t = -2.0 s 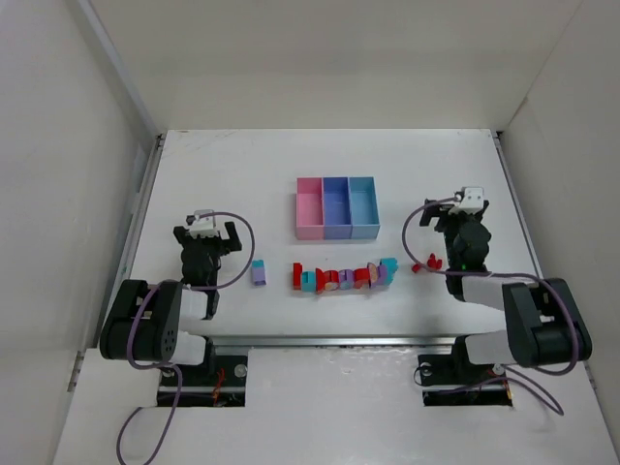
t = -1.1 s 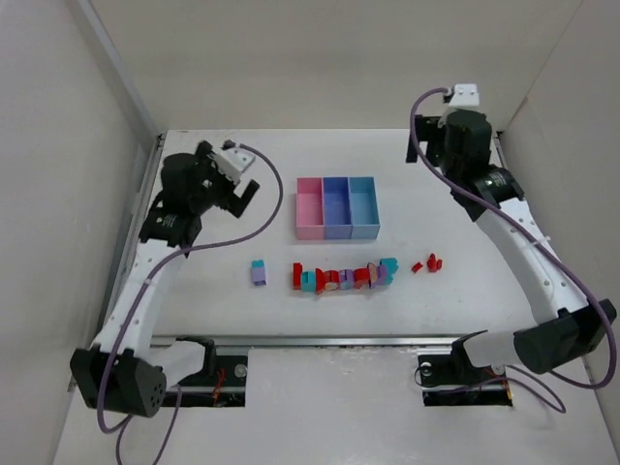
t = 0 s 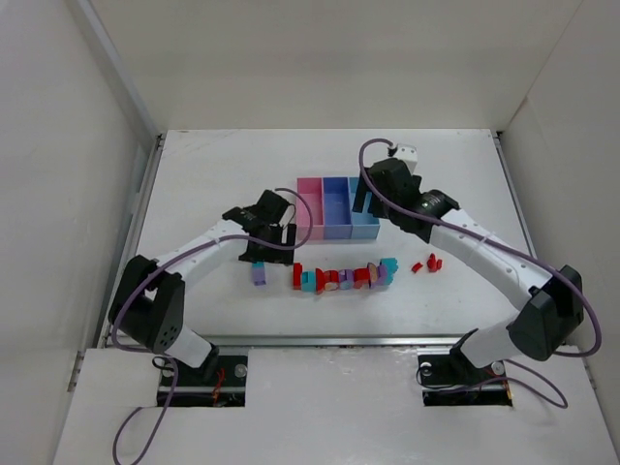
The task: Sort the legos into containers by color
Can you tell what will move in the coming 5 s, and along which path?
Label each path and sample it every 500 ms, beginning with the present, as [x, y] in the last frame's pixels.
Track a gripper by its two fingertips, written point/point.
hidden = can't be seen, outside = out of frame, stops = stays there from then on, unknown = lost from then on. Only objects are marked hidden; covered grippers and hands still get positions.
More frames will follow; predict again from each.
small teal brick: [258, 264] hidden hidden hidden hidden hidden hidden [362, 156] [365, 192] [361, 204] [360, 204]
robot's left gripper: [257, 260]/[287, 263] [245, 275]/[270, 273] [256, 279]/[267, 278] [290, 182]/[298, 191] [316, 178]/[321, 190] [318, 178]/[324, 189] [316, 176]/[322, 187] [289, 187]/[297, 195] [288, 188]/[296, 195] [320, 187]/[328, 194] [329, 198]/[343, 203]
robot's right gripper: [359, 199]/[392, 204] [358, 204]/[391, 207] [362, 202]/[393, 203] [356, 161]/[384, 153] [319, 182]/[336, 168] [314, 183]/[328, 175] [320, 178]/[328, 174] [360, 161]/[370, 161] [364, 194]/[379, 193] [363, 177]/[389, 176] [389, 187]/[420, 190]

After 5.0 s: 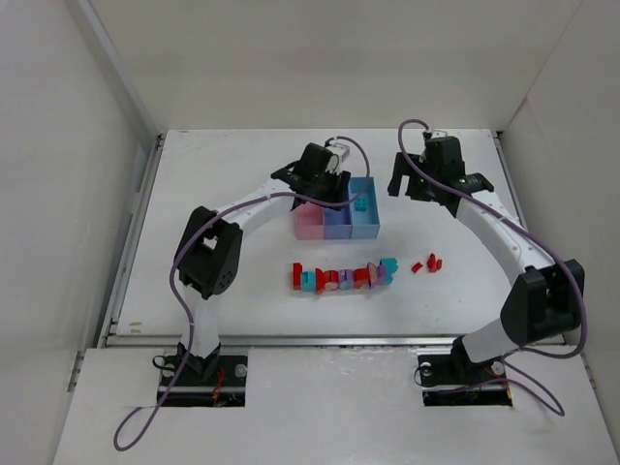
rounded red brick: [432, 262] [432, 262] [426, 251] [419, 241] [359, 183] [309, 188] [303, 200] [305, 206] stops
robot's left gripper: [328, 198]/[344, 204] [327, 193]/[349, 203] [300, 181]/[324, 191] [299, 184]/[320, 193] [287, 192]/[303, 201] [258, 208]/[275, 213] [255, 206]/[276, 211] [253, 204]/[276, 210] stops
robot's right gripper: [391, 188]/[422, 192] [433, 232]/[451, 240] [434, 260]/[439, 262] [423, 243]/[424, 243] [350, 183]/[350, 182] [301, 189]/[301, 189] [304, 197]/[316, 197] [348, 172]/[378, 175] [435, 257]/[451, 263] [436, 261]/[447, 265] [421, 224]/[423, 224]

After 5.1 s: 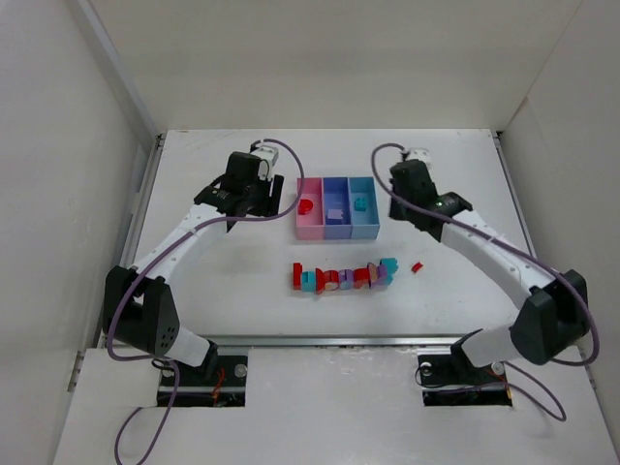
tiny red brick: [417, 267] [417, 267] [417, 267] [417, 267] [416, 267] [401, 245] [362, 185] hidden hidden hidden hidden
robot's left gripper: [253, 201]/[275, 206] [246, 200]/[269, 204] [243, 201]/[266, 205] [243, 200]/[266, 205] [247, 200]/[270, 205] [251, 200]/[270, 206] [270, 234]/[281, 250] [268, 238]/[277, 262] [296, 232]/[301, 267] [358, 255]/[353, 289] [361, 263]/[360, 291]
robot's right gripper: [399, 208]/[400, 208] [306, 205]/[307, 205] [294, 197]/[318, 192] [410, 232]/[433, 246] [411, 261]/[426, 272] [417, 259]/[419, 261] [340, 162]/[344, 161] [302, 195]/[313, 191] [310, 188]/[333, 184] [387, 188]/[415, 191] [389, 201]/[417, 204]

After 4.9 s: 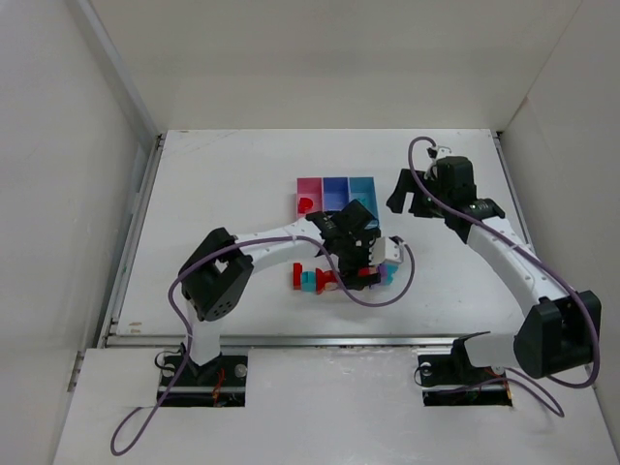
long multicolored brick stack: [331, 279] [331, 278] [322, 271] [308, 265] [293, 259] [293, 259] [292, 258] [291, 258] [284, 269] [276, 280] [270, 287]
teal brick: [389, 264] [389, 264] [383, 255] [371, 241] [360, 228] [358, 227] [357, 226] [369, 220] [369, 221] [365, 223] [360, 224]
long teal brick: [387, 274] [387, 273] [381, 265] [369, 252] [358, 239] [355, 238] [354, 237] [366, 231] [367, 231] [361, 233] [356, 233]
purple brick cluster: [377, 275] [377, 274] [369, 267] [357, 257] [344, 247] [343, 245] [342, 245] [353, 237] [353, 237] [349, 238] [342, 239]
robot's left gripper: [364, 259]/[362, 289] [364, 268]/[365, 284] [364, 271]/[365, 281] [334, 237]/[337, 249] [330, 244]/[332, 256] [330, 241]/[332, 254] [329, 242]/[331, 254] [318, 247]/[321, 258] [300, 278]/[301, 289] [306, 257]/[310, 293] [346, 207]/[356, 246]
robot's right gripper: [388, 202]/[416, 205] [393, 201]/[421, 204] [400, 205]/[428, 207] [386, 204]/[405, 193] [372, 217]/[380, 207] [364, 223]/[369, 218] [357, 228]/[359, 226] [367, 221]/[371, 220] [374, 223]/[378, 222] [376, 224]/[381, 223] [357, 224]/[363, 223]

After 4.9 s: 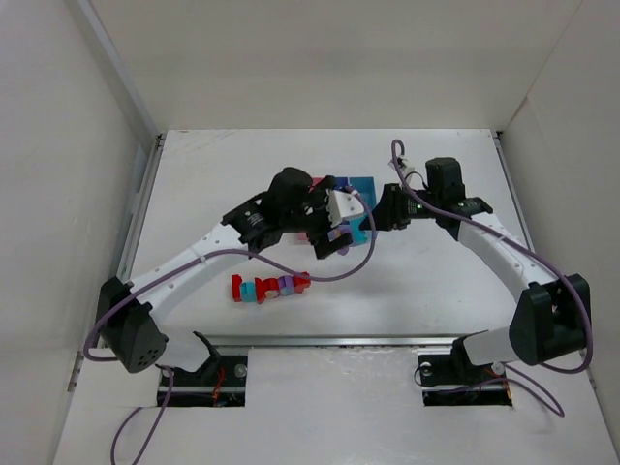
teal brick: [360, 224] hidden hidden hidden [380, 185] [372, 195] [362, 208] hidden hidden hidden hidden
long teal brick: [356, 233] [355, 232] [351, 231] hidden [327, 235] [327, 235] [328, 232] hidden hidden [343, 217] [343, 216]
purple brick cluster: [342, 239] [344, 238] hidden hidden hidden hidden hidden hidden hidden [327, 227] hidden
robot's left gripper: [337, 207]/[347, 245] [350, 217]/[359, 255] [343, 210]/[354, 248] [346, 217]/[352, 241] [316, 231]/[324, 253] [314, 231]/[323, 253] [317, 227]/[326, 249] [332, 196]/[342, 220] [334, 197]/[344, 221] [330, 194]/[344, 233] [324, 205]/[332, 229]
robot's right gripper: [360, 225]/[365, 224] [353, 222]/[359, 221] [349, 224]/[355, 223] [347, 223]/[353, 222] [383, 199]/[390, 199] [371, 194]/[380, 195] [354, 199]/[374, 196] [340, 216]/[351, 207] [328, 214]/[336, 210] stops

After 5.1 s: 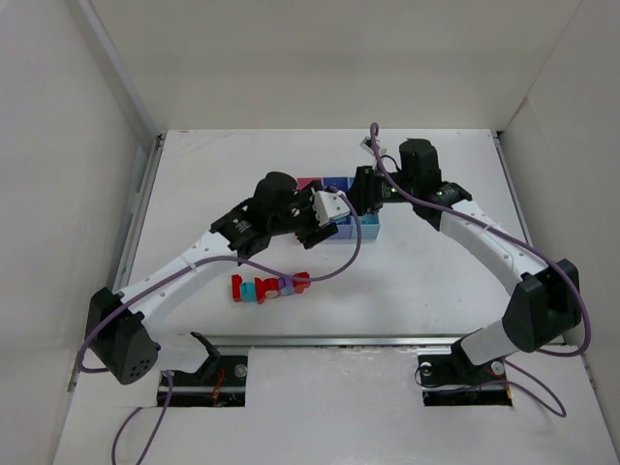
long teal brick: [343, 216] [359, 197] [371, 187] [365, 197] hidden [365, 202] [365, 202] [365, 202] [365, 202] hidden hidden
purple brick cluster: hidden hidden hidden hidden hidden hidden hidden [321, 219] [319, 221] [325, 216] [331, 211]
robot's left gripper: [325, 206]/[333, 230] [324, 208]/[332, 232] [305, 209]/[315, 230] [305, 210]/[315, 231] [309, 207]/[319, 229] [313, 205]/[322, 227] [310, 202]/[322, 229] [303, 201]/[317, 238] [305, 198]/[319, 232] [308, 206]/[316, 229] [303, 207]/[311, 230]
robot's right gripper: [330, 211]/[335, 209] [358, 201]/[363, 201] [367, 189]/[374, 190] [357, 192]/[379, 193] [326, 204]/[337, 197] [309, 218]/[320, 215] [308, 218]/[316, 216] [314, 213]/[322, 212] [312, 217]/[319, 215] [313, 216]/[320, 214] [338, 205]/[346, 205]

